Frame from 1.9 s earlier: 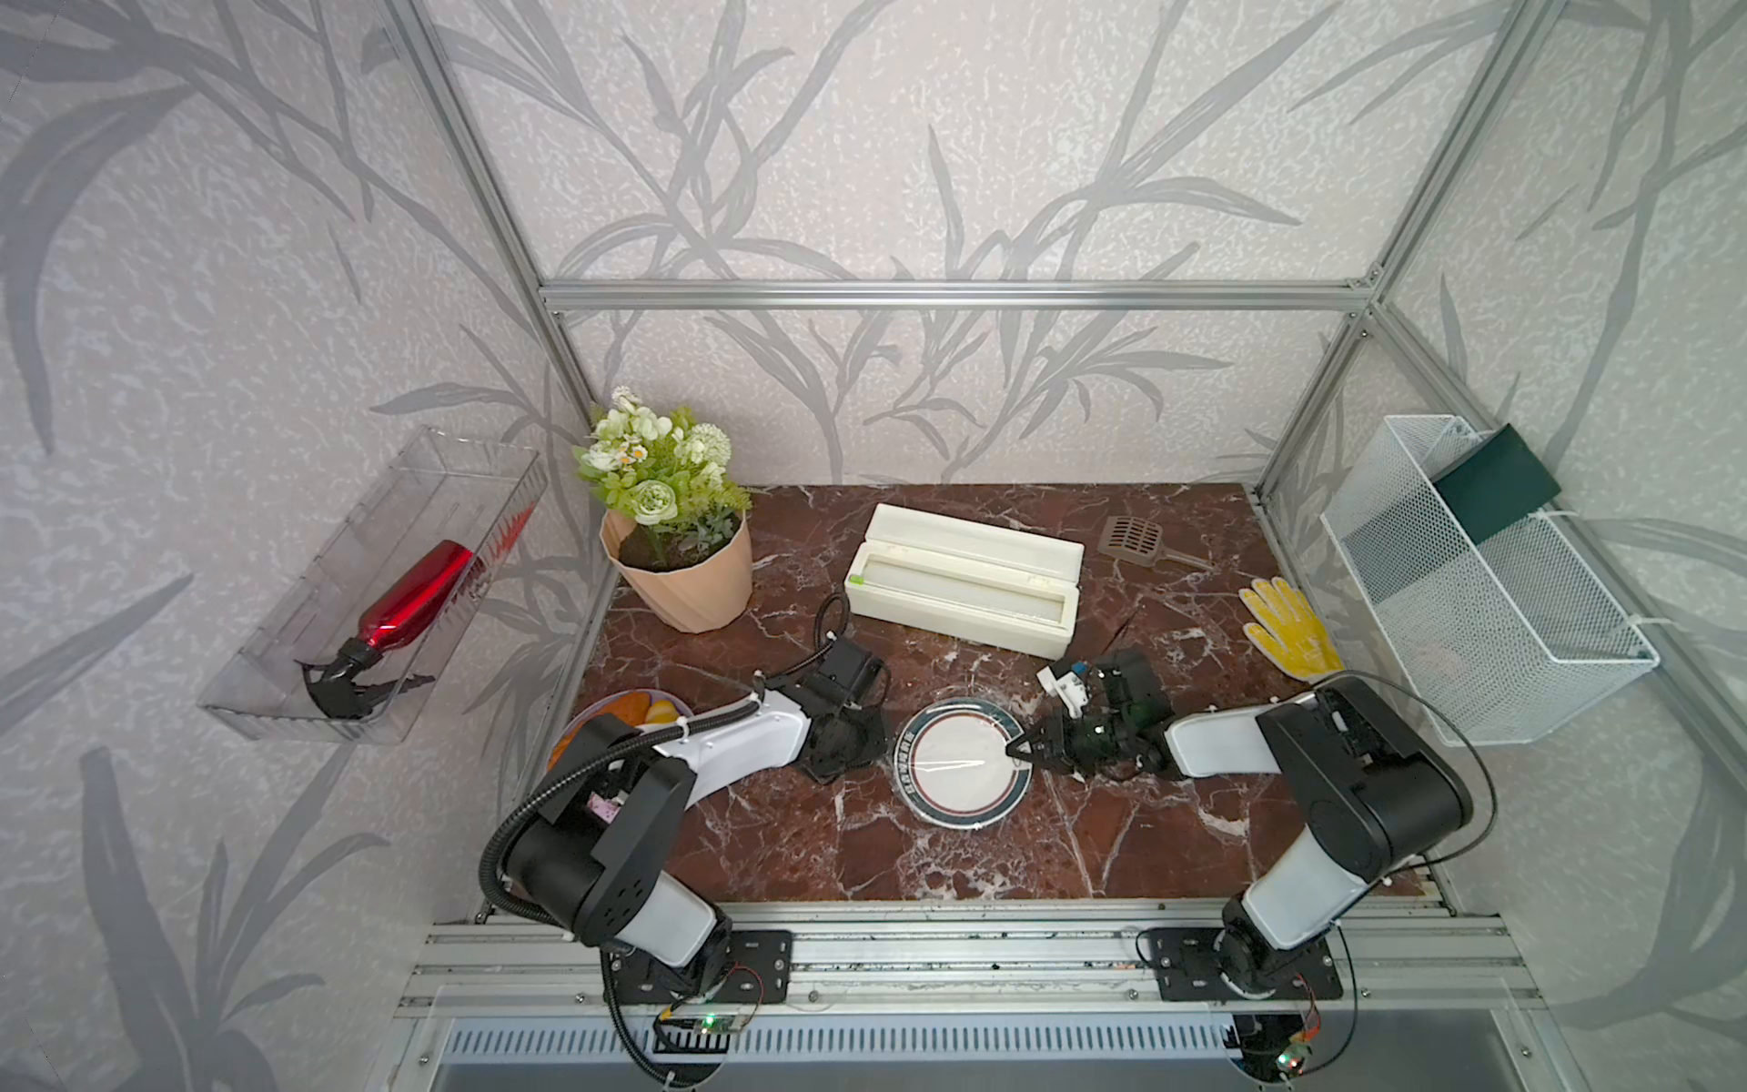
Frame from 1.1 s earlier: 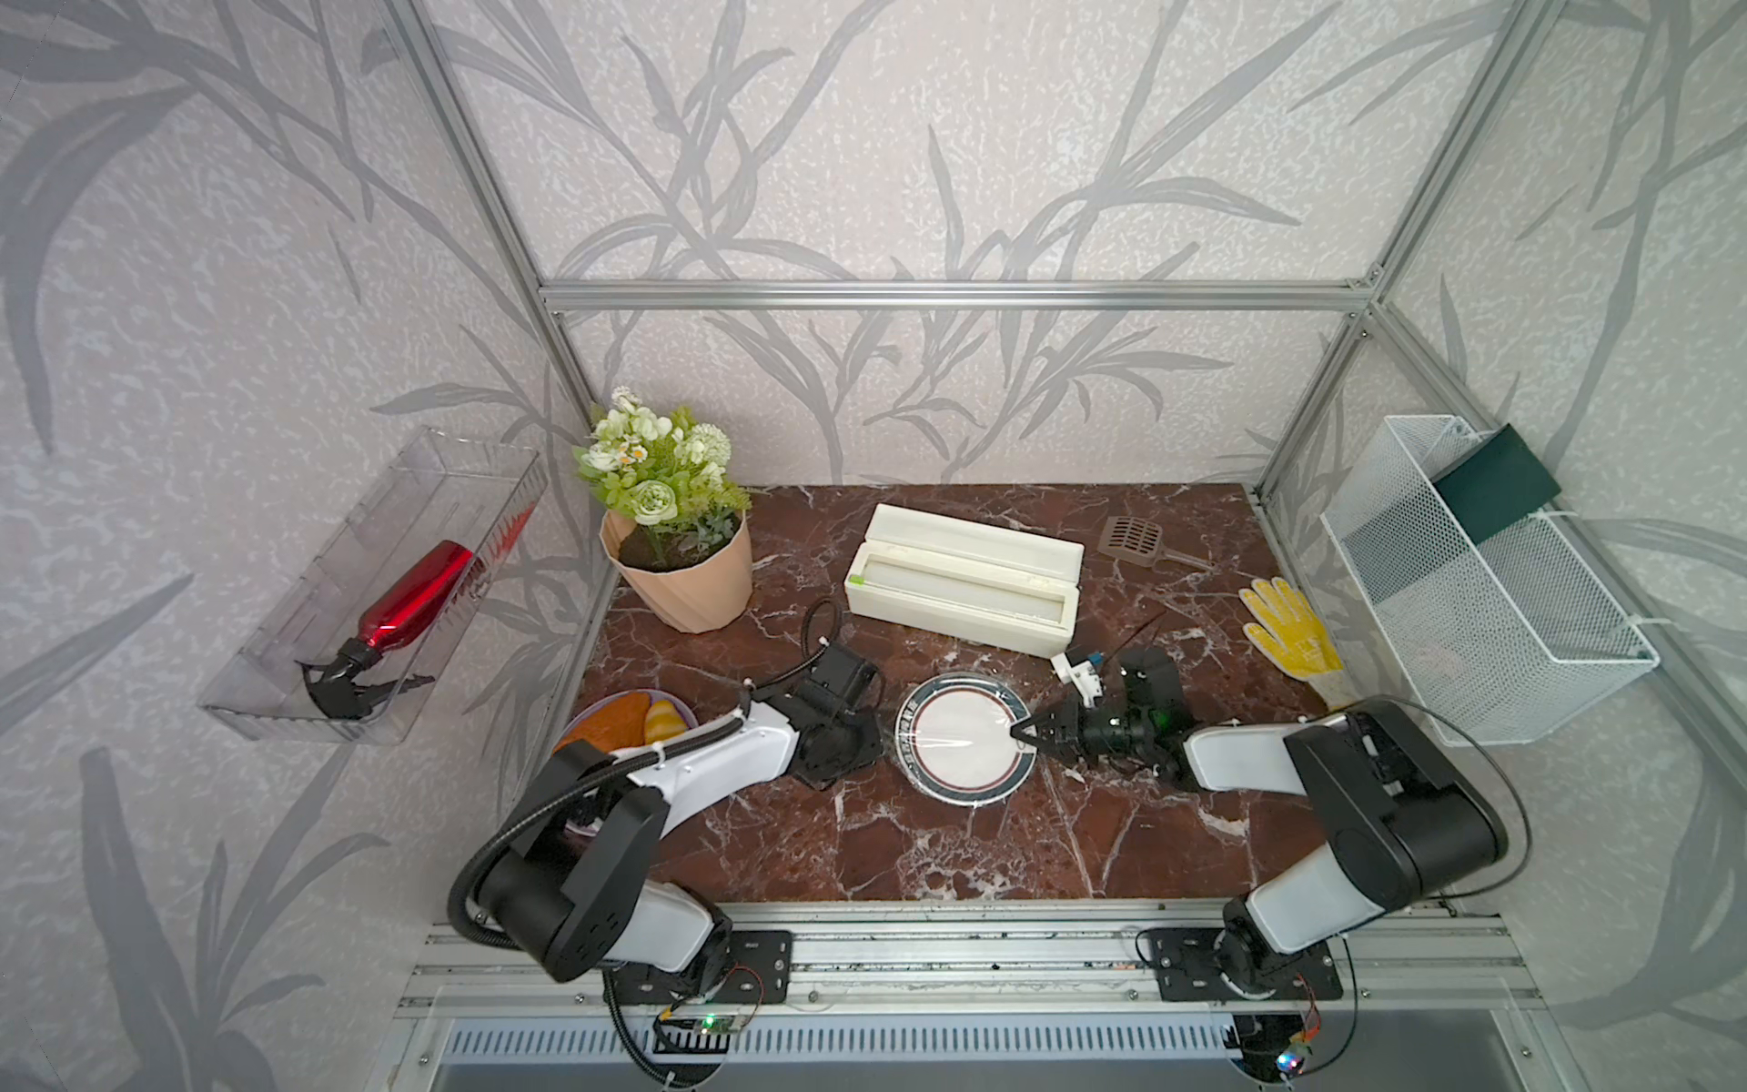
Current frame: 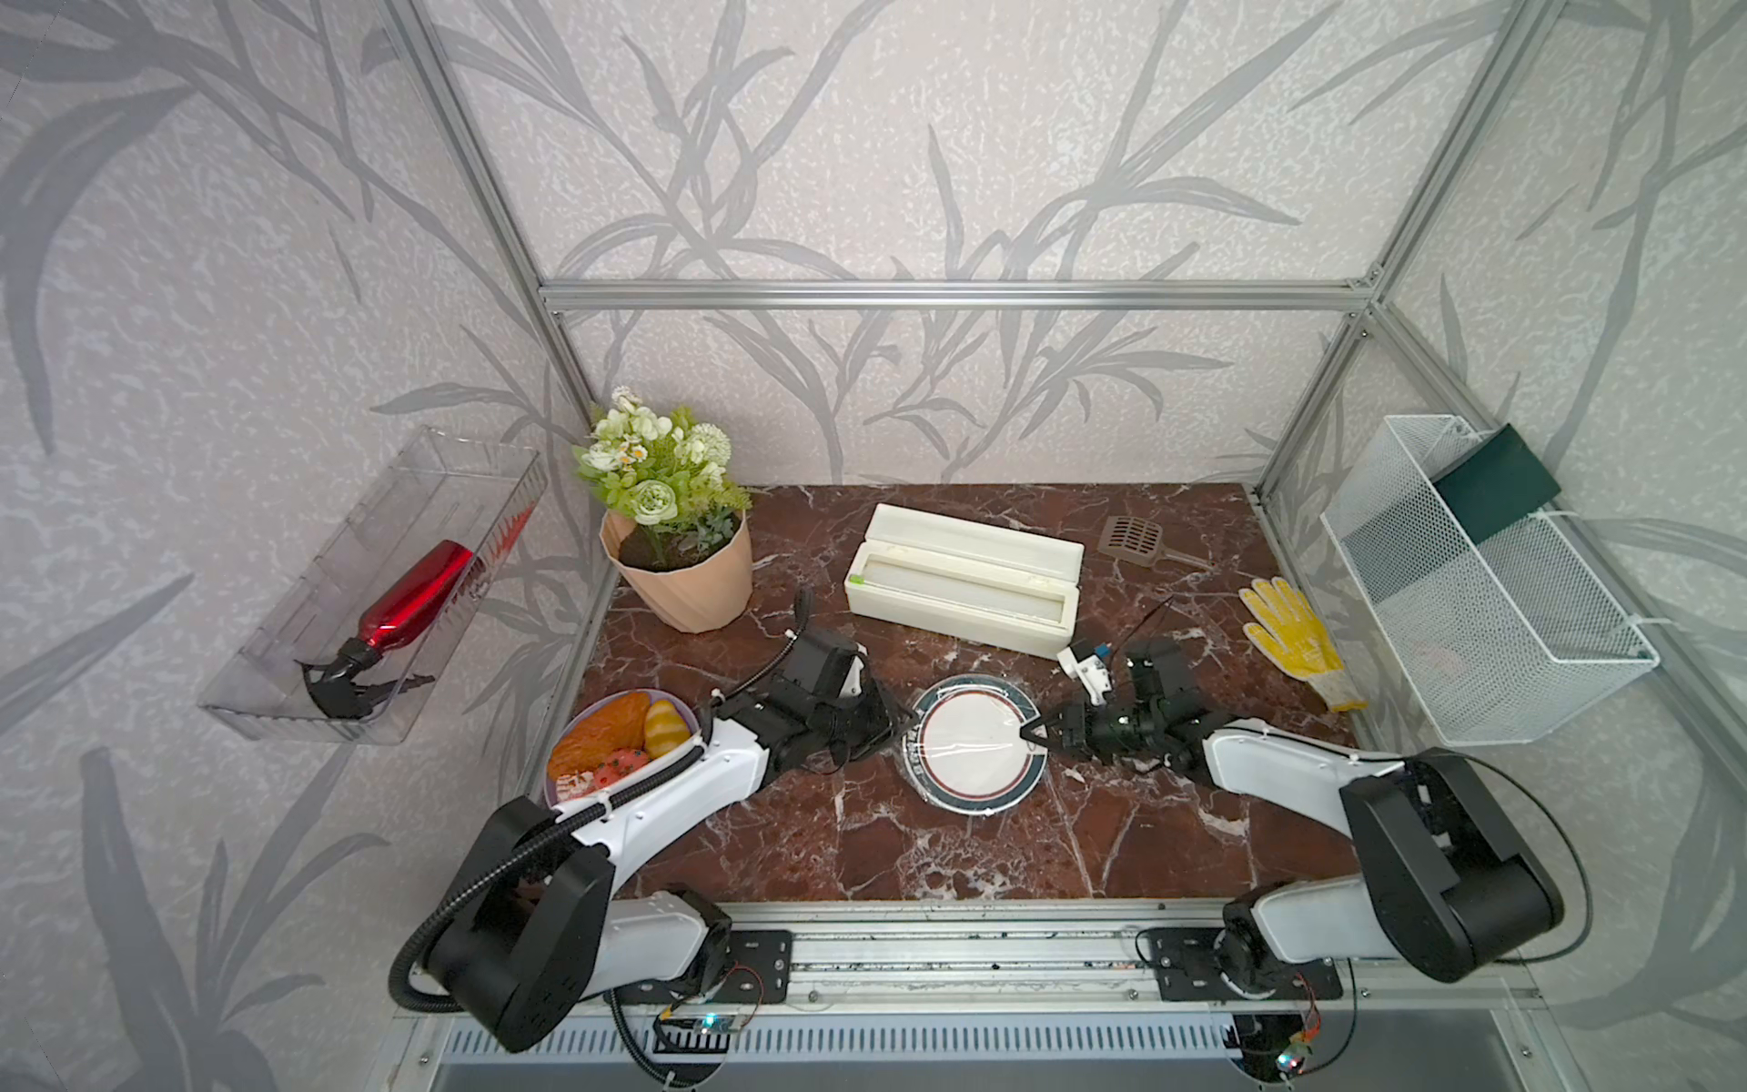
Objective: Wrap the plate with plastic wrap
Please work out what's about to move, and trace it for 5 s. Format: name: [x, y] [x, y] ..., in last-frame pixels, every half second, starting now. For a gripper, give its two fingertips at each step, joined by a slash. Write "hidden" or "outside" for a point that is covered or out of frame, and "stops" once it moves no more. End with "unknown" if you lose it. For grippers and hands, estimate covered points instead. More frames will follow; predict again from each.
plastic-wrapped white plate with green rim: [972, 745] [972, 745] [973, 744] [976, 741] [977, 733] [975, 725] [964, 709] [957, 674] [955, 647] stops
robot's left gripper: [906, 728]/[918, 719] [899, 740]/[912, 731] [906, 739]/[919, 730] [917, 738]/[925, 733] [922, 727]/[926, 725] [918, 713]/[920, 711] [904, 710]/[906, 708] [900, 674]/[902, 672] [898, 658]/[899, 656] [896, 652]/[898, 649] [882, 653]/[884, 651]
robot's right gripper: [1022, 732]/[1023, 734] [1022, 735]/[1023, 737] [1021, 735]/[1022, 737] [1020, 732]/[1021, 733] [1024, 723]/[1025, 725] [1032, 700]/[1045, 706] [1077, 722]/[1098, 731] [997, 739]/[1017, 735] [971, 701]/[988, 703] [948, 692]/[948, 692] [958, 711]/[958, 711]

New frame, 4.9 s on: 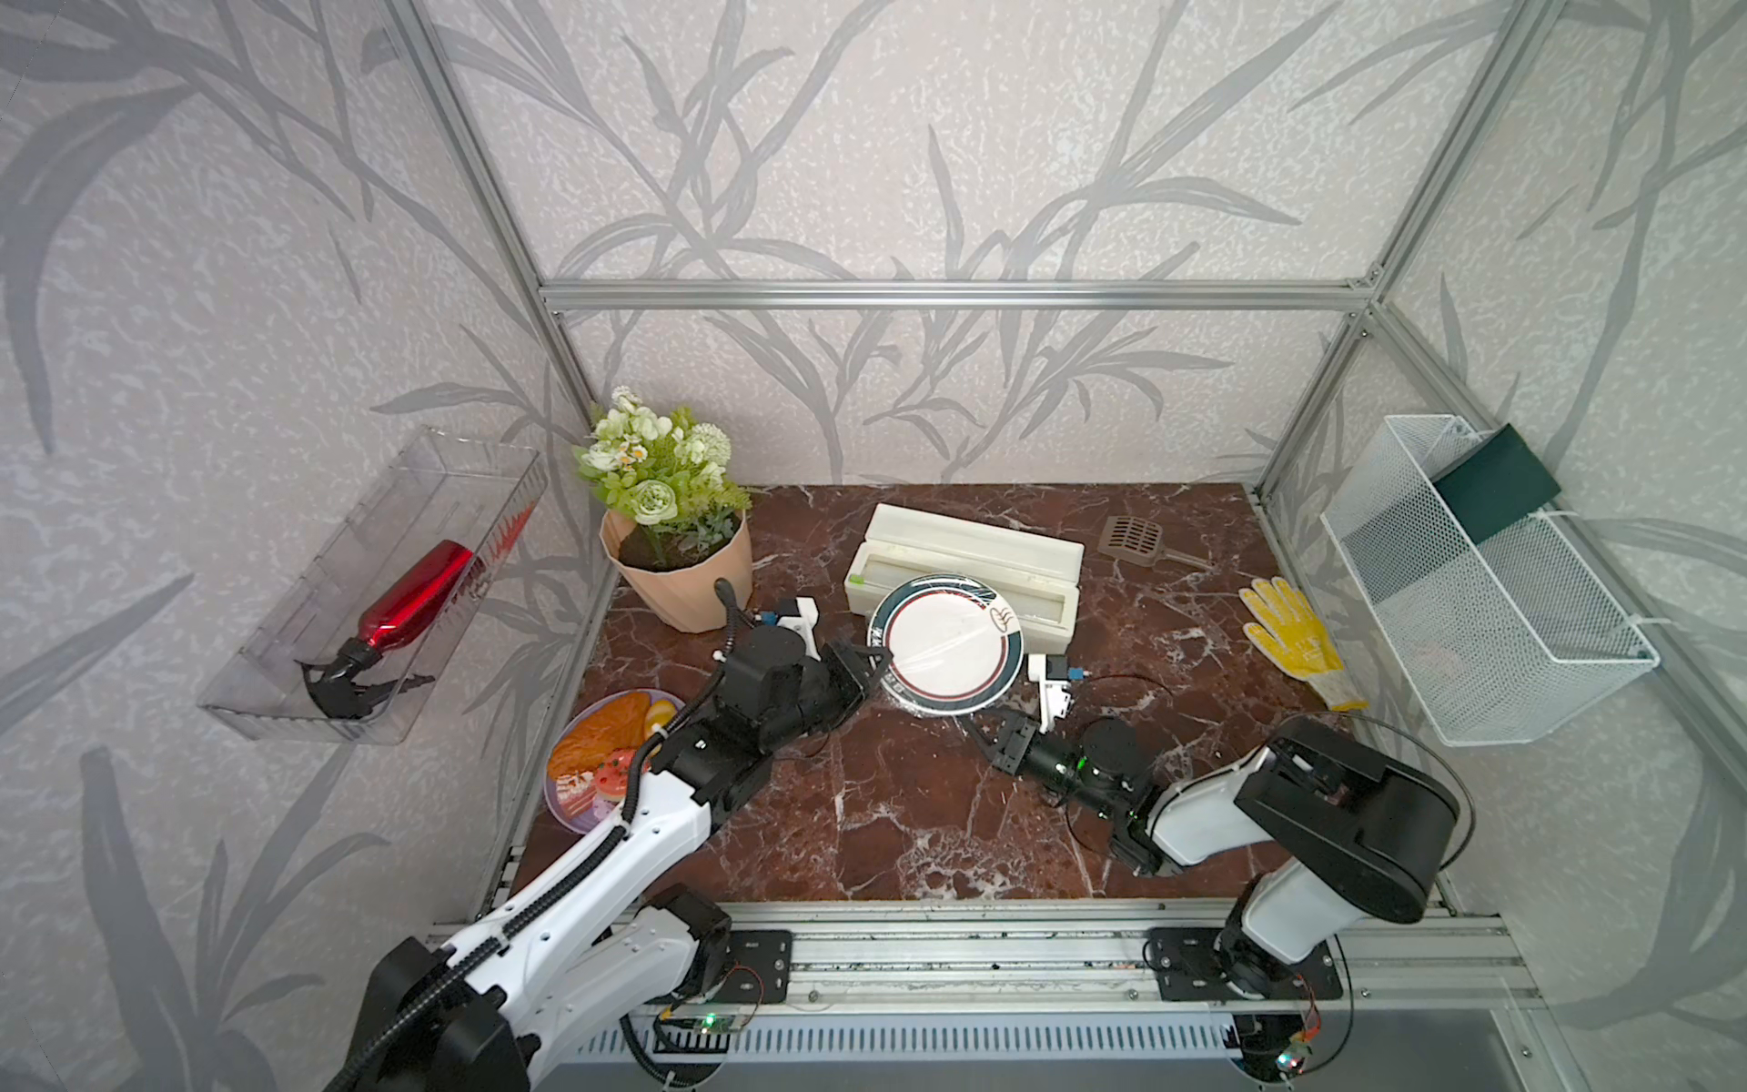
plastic-wrapped white plate with green rim: [944, 644] [939, 658] [923, 674] [907, 698] [900, 714] [904, 718] [904, 718] [904, 718] [904, 721] [920, 740] [920, 740]
robot's left gripper: [884, 653]/[886, 651] [877, 662]/[879, 660] [868, 679]/[870, 677] [859, 724]/[861, 722] [854, 727]/[861, 720] [818, 712]/[848, 691] [835, 669]/[864, 651] [851, 671]/[874, 653] [854, 680]/[871, 666] [853, 739]/[871, 721] [832, 693]/[861, 676]
robot's right gripper: [958, 710]/[958, 710] [962, 715]/[962, 715] [974, 734]/[976, 733] [1014, 733]/[1024, 725] [987, 751]/[1005, 741] [954, 759]/[979, 760] [952, 749]/[971, 765] [946, 733]/[962, 747] [944, 727]/[956, 737] [949, 710]/[967, 719] [979, 704]/[1005, 710]

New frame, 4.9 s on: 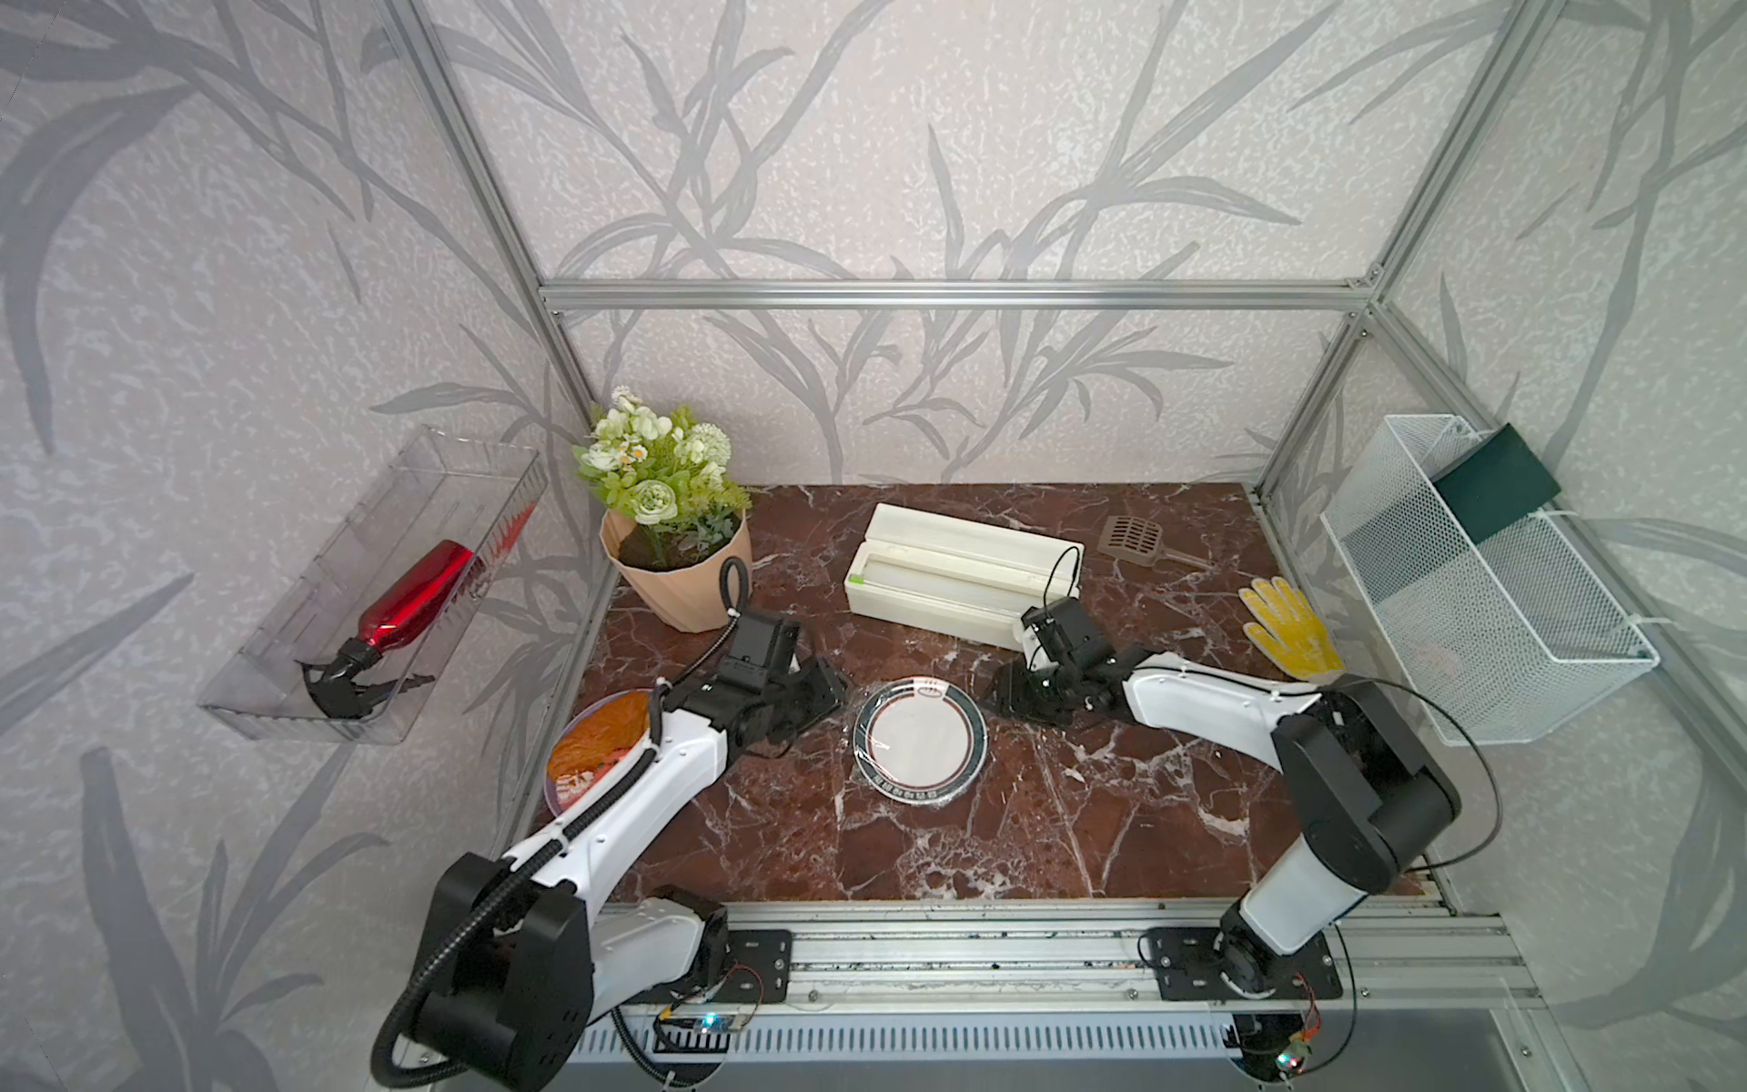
plastic-wrapped white plate with green rim: [920, 740] [920, 740] [920, 736] [920, 736] [920, 736] [931, 732] [947, 728] [948, 716] stops
robot's left gripper: [823, 707]/[851, 688] [880, 682]/[909, 673] [868, 704]/[895, 696] [858, 698]/[886, 691] [860, 711]/[887, 704] [875, 713]/[897, 700] [897, 715]/[912, 697] [898, 708]/[912, 689] [867, 700]/[888, 681] [885, 714]/[906, 694] [910, 698]/[923, 678]
robot's right gripper: [980, 703]/[1006, 709] [974, 748]/[1000, 755] [970, 751]/[995, 757] [969, 755]/[993, 760] [960, 750]/[983, 755] [948, 733]/[963, 740] [962, 734]/[972, 743] [962, 709]/[964, 716] [973, 706]/[976, 711] [973, 709]/[977, 713] [968, 696]/[970, 700]

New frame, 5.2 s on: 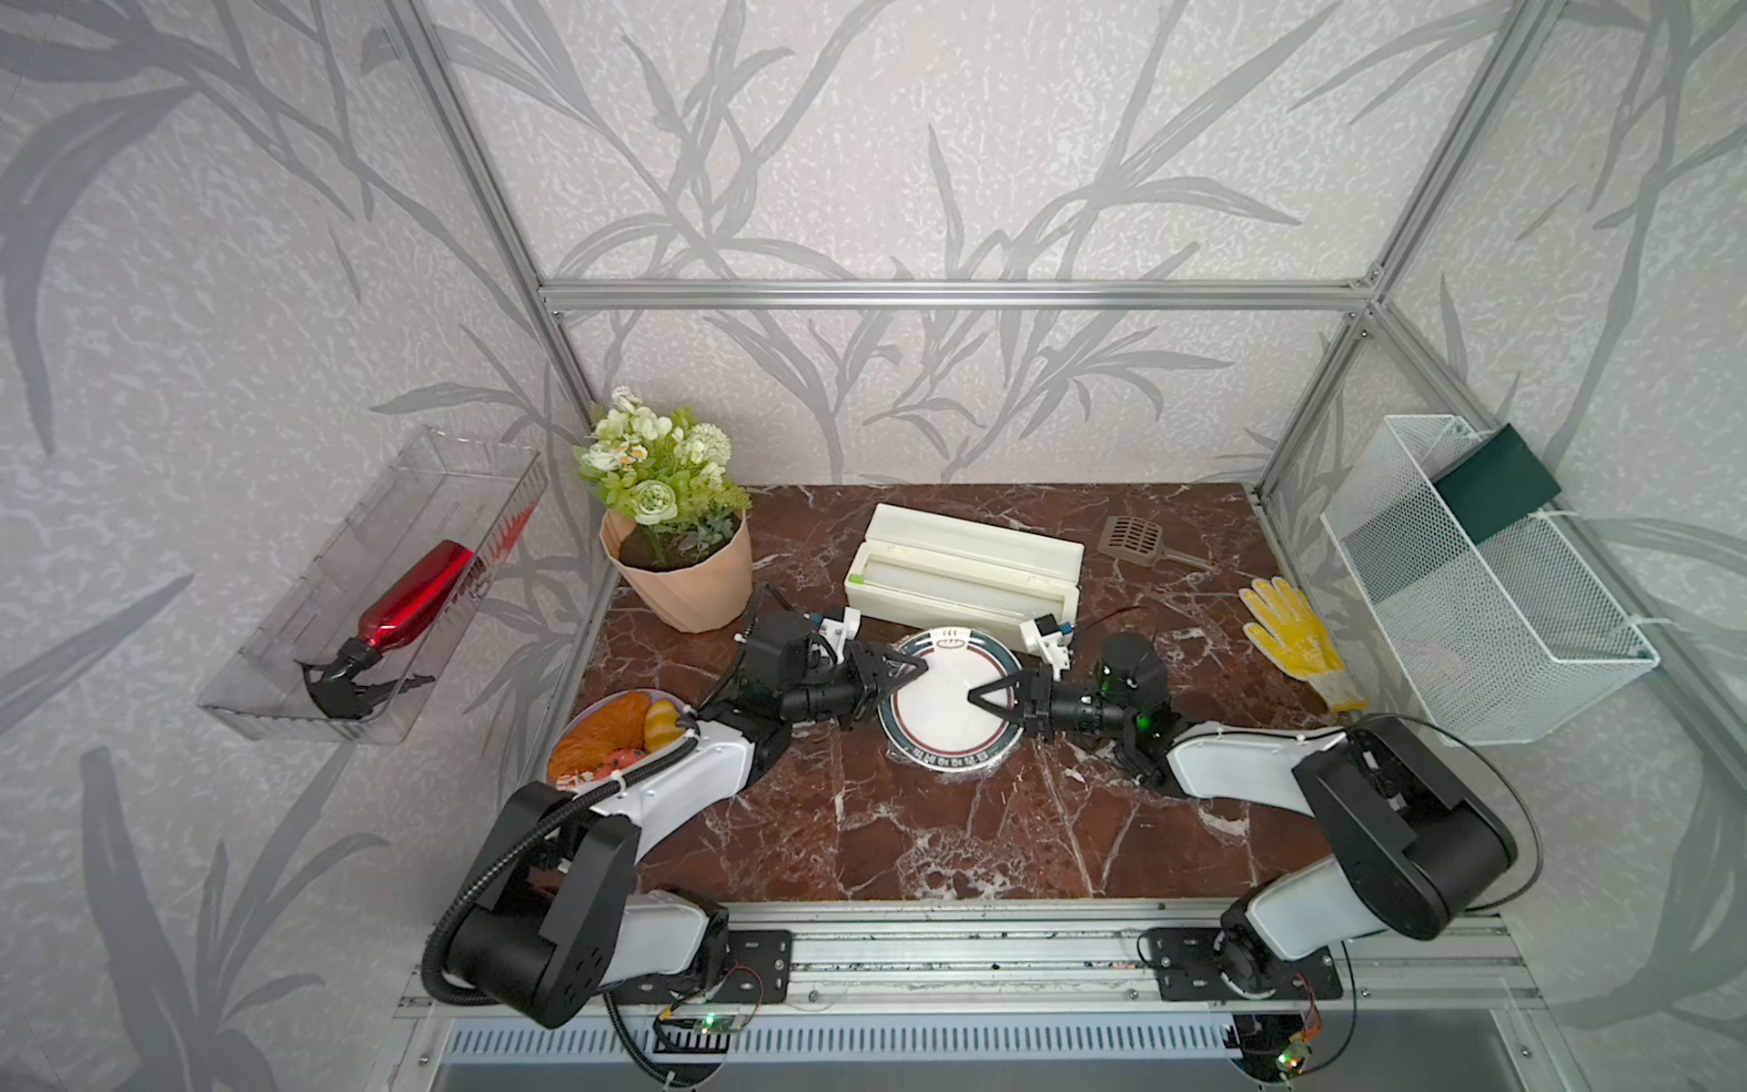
plastic-wrapped white plate with green rim: [950, 699] [953, 691] [955, 688] [955, 688] [959, 681] [963, 692] [969, 713] [966, 715] [966, 718] [975, 701] [992, 674]
robot's right gripper: [968, 697]/[970, 701] [969, 689]/[970, 692] [971, 685]/[973, 689] [975, 685]/[976, 688] [976, 678]/[977, 681] [985, 682]/[986, 685] [986, 704]/[986, 707] [981, 710]/[982, 712] [981, 709]/[982, 712] [985, 700]/[986, 702] [1025, 664]/[1028, 667]

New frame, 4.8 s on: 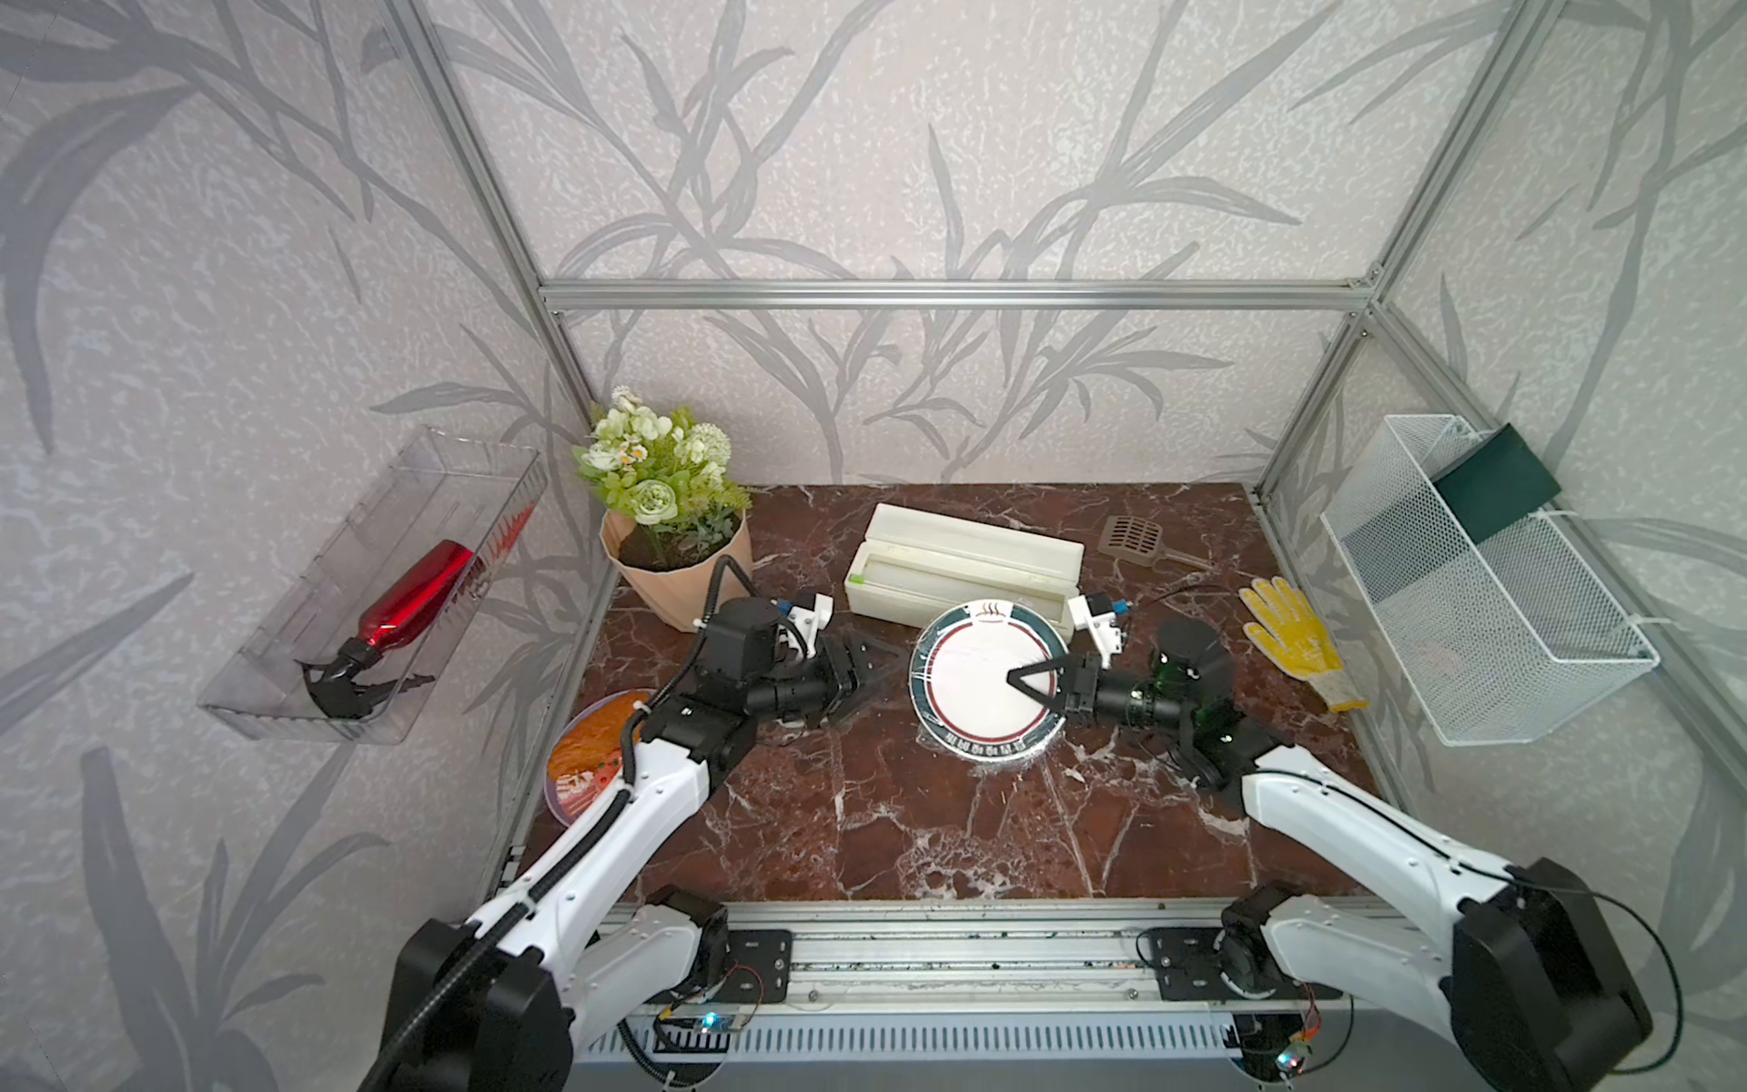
plastic-wrapped white plate with green rim: [988, 680] [997, 666] [997, 655] [990, 648] [971, 653] [930, 674] [888, 695] [842, 719] [817, 729] [809, 727] [803, 726]
robot's left gripper: [885, 685]/[907, 658] [908, 696]/[935, 668] [937, 680]/[959, 652] [959, 666]/[970, 647] [960, 665]/[964, 658] [924, 692]/[927, 688] [871, 712]/[873, 708] [820, 736]/[821, 731] [801, 750]/[803, 746] [785, 751]/[791, 737] [755, 760]/[778, 718]
robot's right gripper: [1009, 676]/[1011, 679] [1026, 658]/[1028, 661] [1010, 659]/[1012, 663] [1005, 651]/[1006, 655] [1005, 645]/[1007, 651] [1007, 657]/[1015, 669] [1022, 692]/[1037, 698] [1019, 715]/[1037, 720] stops

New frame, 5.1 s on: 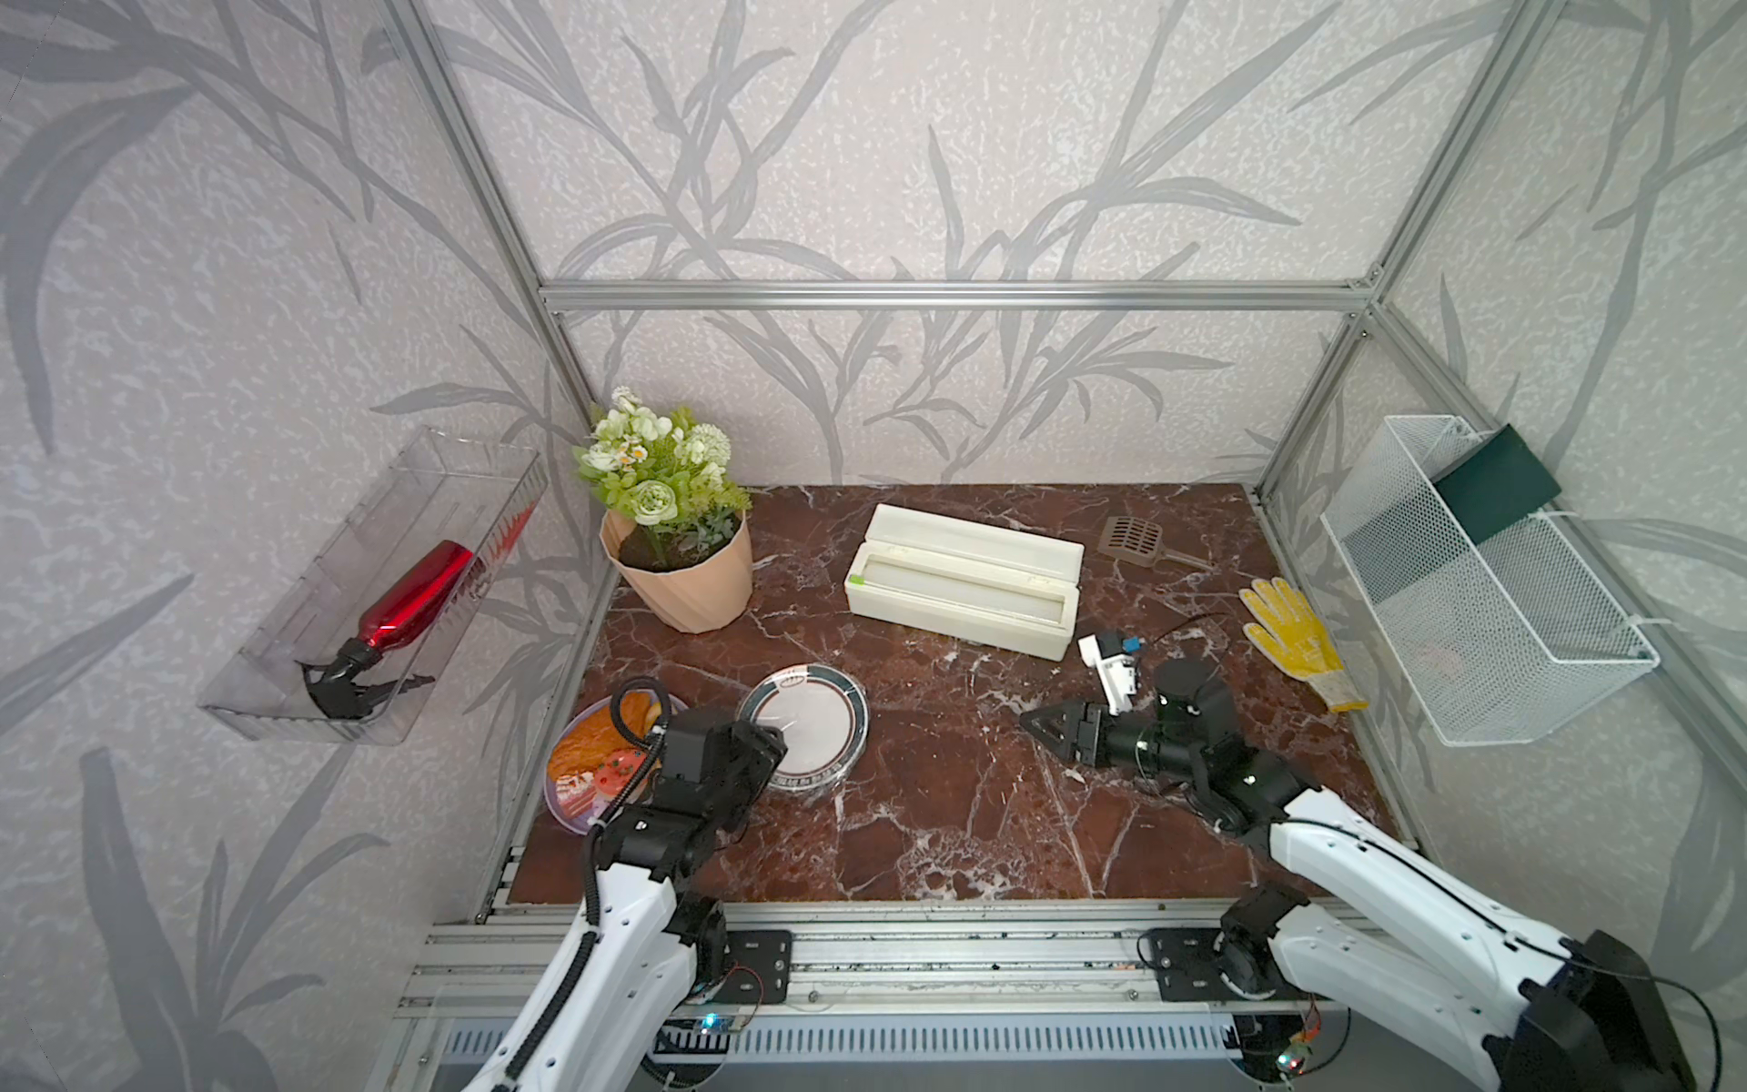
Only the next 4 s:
robot's left gripper: [751, 776]/[776, 733] [808, 793]/[818, 785] [821, 798]/[824, 797] [812, 790]/[818, 788] [748, 651]/[825, 635] [658, 679]/[731, 660] [687, 660]/[754, 649] stops
robot's right gripper: [1021, 719]/[1040, 719] [1023, 726]/[1042, 727] [1025, 726]/[1043, 726] [1025, 726]/[1044, 726] [1049, 659]/[1104, 644] [1119, 645]/[1193, 638] [1155, 656]/[1223, 661] [1123, 628]/[1187, 623] [1115, 633]/[1179, 624]

